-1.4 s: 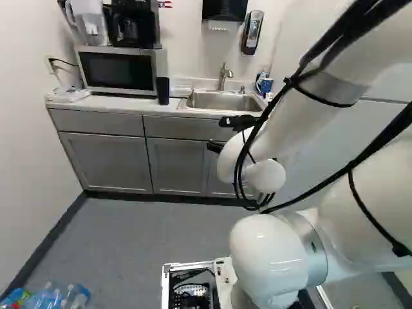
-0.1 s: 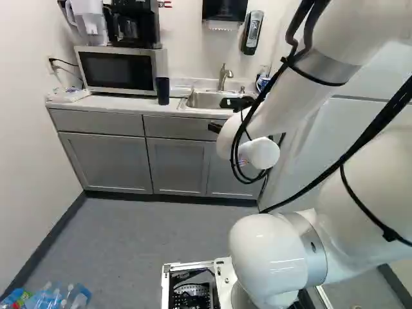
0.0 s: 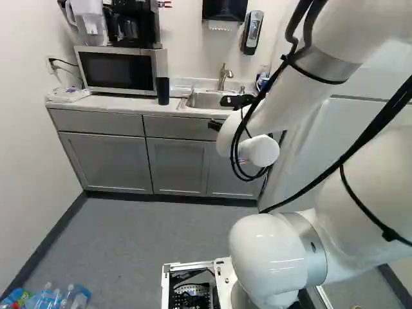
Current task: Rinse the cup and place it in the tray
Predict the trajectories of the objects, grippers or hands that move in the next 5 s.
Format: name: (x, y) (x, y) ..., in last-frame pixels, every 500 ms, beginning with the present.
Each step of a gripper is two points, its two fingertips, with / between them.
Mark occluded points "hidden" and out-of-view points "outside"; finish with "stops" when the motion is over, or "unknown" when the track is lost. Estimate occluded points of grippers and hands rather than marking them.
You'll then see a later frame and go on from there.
black robot gripper: (211, 120)/(248, 124) (211, 116)/(249, 119) (212, 112)/(249, 115) (212, 108)/(249, 111) (212, 101)/(250, 104) (212, 92)/(250, 95) (212, 83)/(250, 87) (212, 75)/(250, 78) (212, 68)/(250, 71) (212, 64)/(250, 67) (212, 59)/(249, 62)

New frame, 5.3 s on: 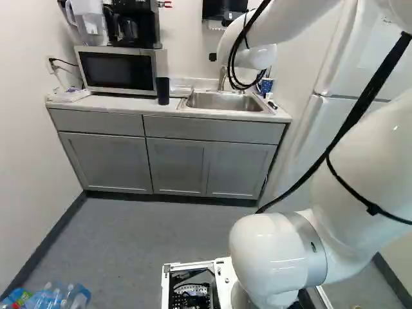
dark blue cup: (163, 91) (161, 92) (159, 93) (156, 95) (162, 98) (164, 101) (163, 104) stops
metal faucet handle: (223, 68) (226, 69) (228, 70) (230, 71) (243, 72) (249, 73) (251, 74) stops
black robot gripper: (212, 57)/(249, 60) (212, 56)/(249, 60) (212, 56)/(249, 59) (212, 56)/(249, 59) (212, 56)/(249, 59) (212, 56)/(249, 59) (212, 56)/(249, 59) (212, 56)/(249, 59) (212, 57)/(249, 60) (214, 59)/(250, 62) (217, 63)/(251, 66)

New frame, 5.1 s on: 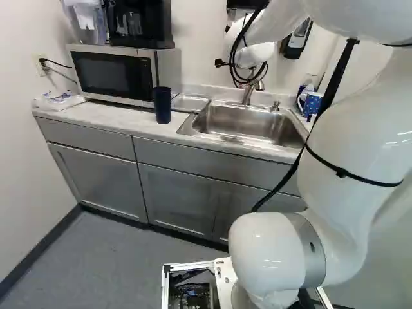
black robot gripper: (218, 64)/(251, 67) (220, 69)/(252, 71) (223, 72)/(254, 74) (224, 72)/(254, 73) (225, 71)/(255, 73) (224, 69)/(254, 71) (223, 66)/(253, 68) (222, 64)/(253, 66) (216, 67)/(248, 69) (212, 74)/(245, 77) (212, 86)/(246, 89)

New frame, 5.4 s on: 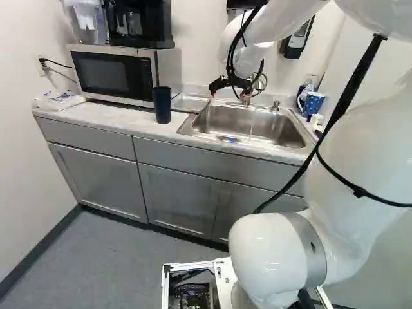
black robot gripper: (212, 96)/(247, 98) (221, 101)/(257, 103) (230, 104)/(267, 106) (233, 104)/(270, 106) (231, 104)/(269, 106) (223, 104)/(260, 106) (212, 104)/(250, 106) (202, 104)/(239, 106) (190, 104)/(227, 107) (179, 105)/(215, 107) (167, 106)/(203, 108)

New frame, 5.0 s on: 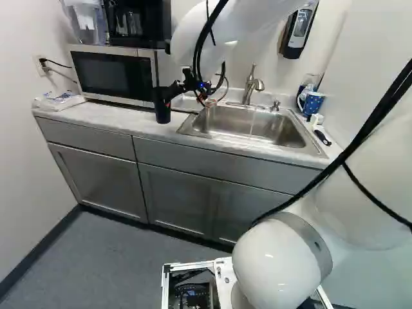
black robot gripper: (167, 106)/(203, 108) (156, 106)/(192, 106) (149, 105)/(185, 105) (148, 107)/(183, 107) (147, 108)/(182, 109) (146, 108)/(181, 110) (146, 107)/(181, 110) (146, 106)/(181, 108) stops

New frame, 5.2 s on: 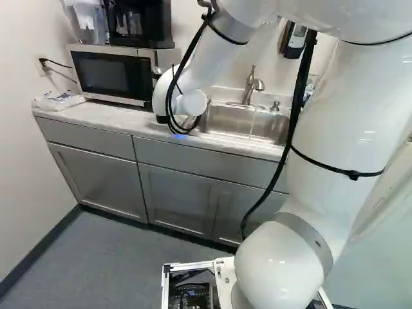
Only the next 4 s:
dark blue cup: (162, 105) (164, 104) (165, 103) (172, 97) (179, 88) (186, 85) (196, 84) (205, 83) (212, 83)
black robot gripper: (148, 104)/(179, 106) (156, 103)/(173, 104) (157, 102)/(174, 103) (164, 96)/(180, 97) (171, 87)/(187, 88) (178, 84)/(194, 85) (187, 82)/(204, 84) (196, 82)/(213, 83) (203, 82)/(220, 83)

